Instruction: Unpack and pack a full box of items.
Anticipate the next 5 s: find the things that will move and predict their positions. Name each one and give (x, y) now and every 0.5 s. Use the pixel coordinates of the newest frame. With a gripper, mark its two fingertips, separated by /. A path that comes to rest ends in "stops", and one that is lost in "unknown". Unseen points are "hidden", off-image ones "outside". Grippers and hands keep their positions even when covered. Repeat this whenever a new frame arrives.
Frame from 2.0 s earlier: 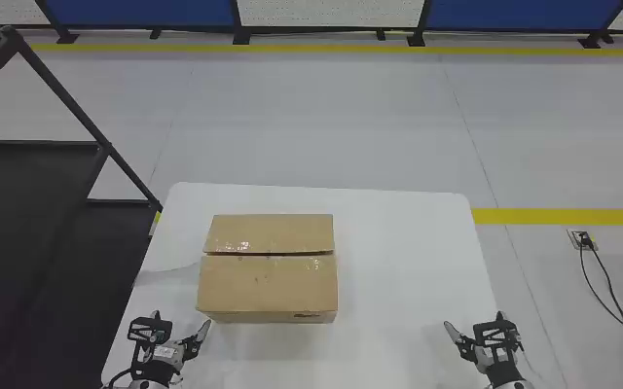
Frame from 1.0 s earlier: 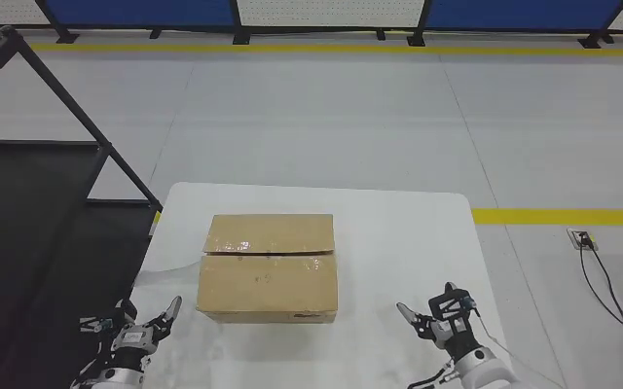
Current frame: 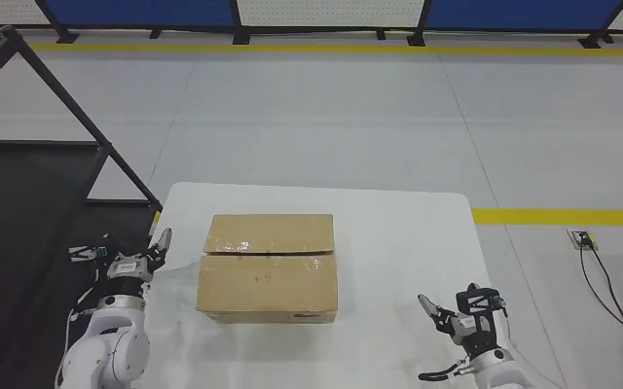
brown cardboard box: (270, 268) (270, 268) (277, 269) (285, 270) (292, 271) (292, 271) (292, 271) (295, 272) stops
robot's left gripper: (108, 239)/(173, 231) (116, 240)/(177, 229) (153, 221)/(209, 225) (177, 214)/(231, 224) (180, 211)/(235, 222) (149, 247)/(208, 260) (162, 274)/(217, 295) (181, 268)/(234, 293) (169, 266)/(224, 285) (141, 267)/(200, 272) (143, 267)/(202, 272)
robot's right gripper: (416, 298)/(473, 288) (427, 295)/(485, 290) (435, 292)/(492, 290) (443, 296)/(499, 296) (441, 296)/(497, 294) (429, 293)/(481, 285) (417, 292)/(464, 278) (406, 282)/(445, 271) (381, 287)/(407, 270) (363, 282)/(378, 267) (383, 313)/(367, 279)

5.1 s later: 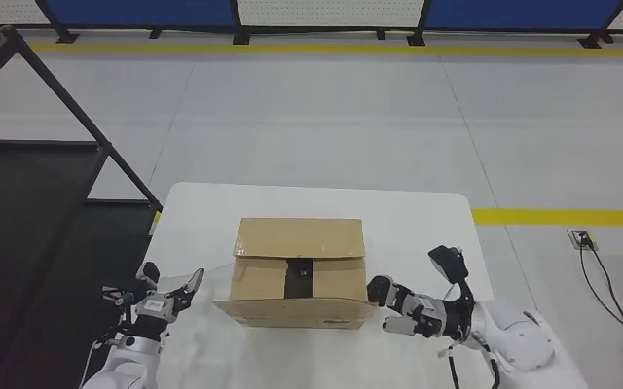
robot's left gripper: (146, 265)/(205, 272) (174, 270)/(219, 306) (176, 274)/(216, 317) (188, 284)/(226, 333) (195, 286)/(232, 330) (197, 286)/(234, 330) (204, 291)/(243, 335) (206, 292)/(245, 337) (203, 290)/(242, 335) (203, 288)/(243, 333) (206, 298)/(246, 342)
robot's right gripper: (387, 328)/(369, 285) outside/(380, 332) (401, 382)/(392, 319) (412, 344)/(410, 295) (395, 297)/(406, 287) (395, 268)/(387, 279) (357, 241)/(358, 267) (339, 209)/(346, 233) (338, 180)/(353, 206) (337, 174)/(350, 202) (321, 170)/(342, 201)

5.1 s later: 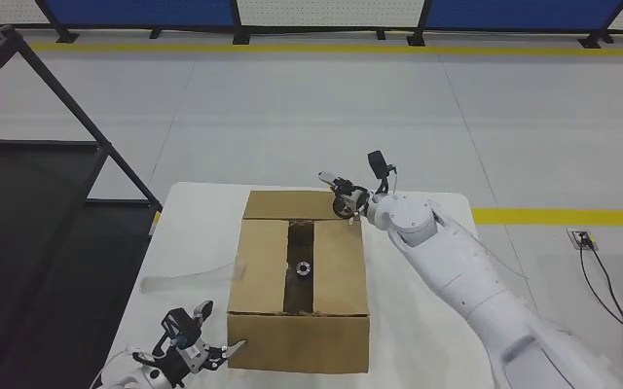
robot's left gripper: (207, 300)/(247, 345) (219, 306)/(257, 355) (202, 298)/(243, 345) (166, 288)/(215, 317) (180, 283)/(232, 306) (190, 284)/(240, 311) (173, 283)/(226, 308) (182, 288)/(233, 323) (196, 285)/(250, 322) (183, 274)/(243, 300) (140, 282)/(203, 296)
robot's right gripper: (319, 173)/(342, 204) (318, 180)/(344, 210) (315, 163)/(330, 192) (288, 215)/(309, 231) (278, 242)/(299, 255) (271, 242)/(299, 259) (267, 244)/(290, 263) (263, 244)/(283, 260) (253, 239)/(266, 250) (239, 250)/(254, 251) (266, 227)/(276, 230)

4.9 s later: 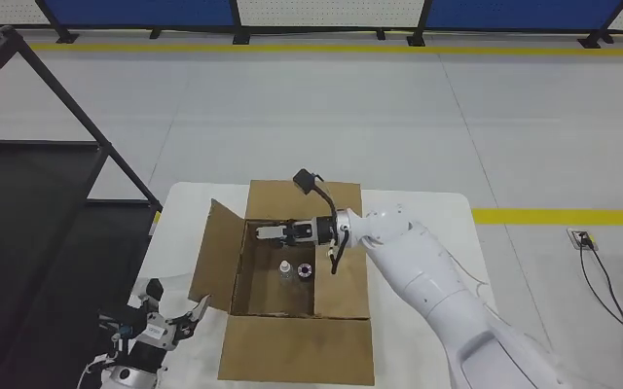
robot's left gripper: (150, 280)/(212, 297) (136, 290)/(195, 299) (134, 294)/(193, 301) (106, 290)/(175, 296) (140, 278)/(220, 309) (260, 257)/(312, 303) (279, 256)/(325, 301) (295, 272)/(330, 295) (312, 281)/(344, 293) (322, 277)/(348, 290) (337, 267)/(362, 294)
robot's right gripper: (259, 233)/(270, 235) (288, 215)/(292, 218) (302, 218)/(302, 219) (310, 220)/(308, 222) (322, 233)/(319, 226) (376, 240)/(365, 228) (398, 242)/(385, 233) (394, 264)/(385, 237) (420, 272)/(408, 242) (428, 276)/(415, 242) (455, 280)/(438, 242)

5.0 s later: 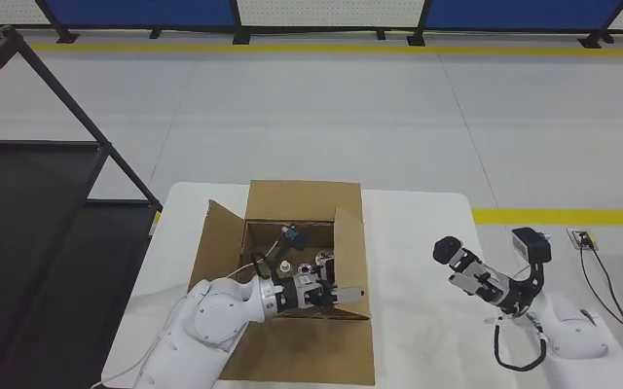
small clear bottle with white cap: (286, 272) (286, 272) (286, 272) (286, 272) (286, 272) (286, 272) (286, 272) (286, 272) (284, 271) (276, 268) (263, 255)
robot's left gripper: (337, 267)/(362, 294) (368, 262)/(403, 291) (383, 271)/(423, 293) (386, 247)/(426, 270) (264, 221)/(296, 254) (127, 282)/(141, 307) (132, 300)/(143, 326) (135, 301)/(136, 320) (129, 313)/(126, 334) stops
robot's right gripper: (455, 280)/(438, 242) (497, 290)/(476, 255) (521, 294)/(496, 259) (536, 284)/(510, 250) (475, 294)/(466, 240) (332, 290)/(355, 243) (304, 284)/(335, 246) (293, 303)/(318, 255) (274, 297)/(294, 248) (276, 277)/(280, 267) (256, 265)/(261, 253)

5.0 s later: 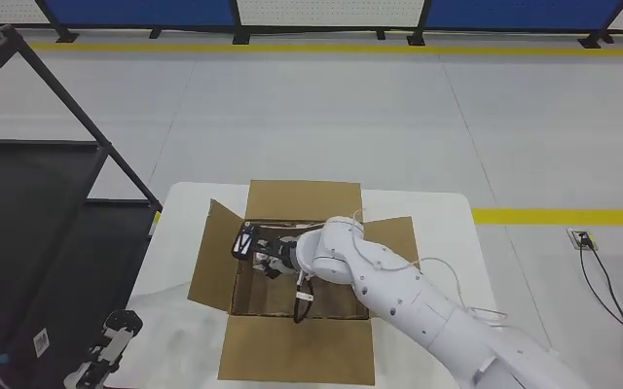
small clear bottle with white cap: (263, 255) (338, 240) (443, 258) (460, 277) (452, 276) (450, 277) (450, 277) hidden (450, 277) stops
robot's right gripper: (256, 265)/(261, 253) (328, 248)/(339, 237) (451, 259)/(463, 255) (447, 277)/(457, 275) (437, 279)/(462, 272) (433, 266)/(486, 240) (322, 308)/(351, 235) (286, 291)/(309, 234) (305, 280)/(337, 239) (311, 283)/(343, 244) (315, 275)/(332, 253)

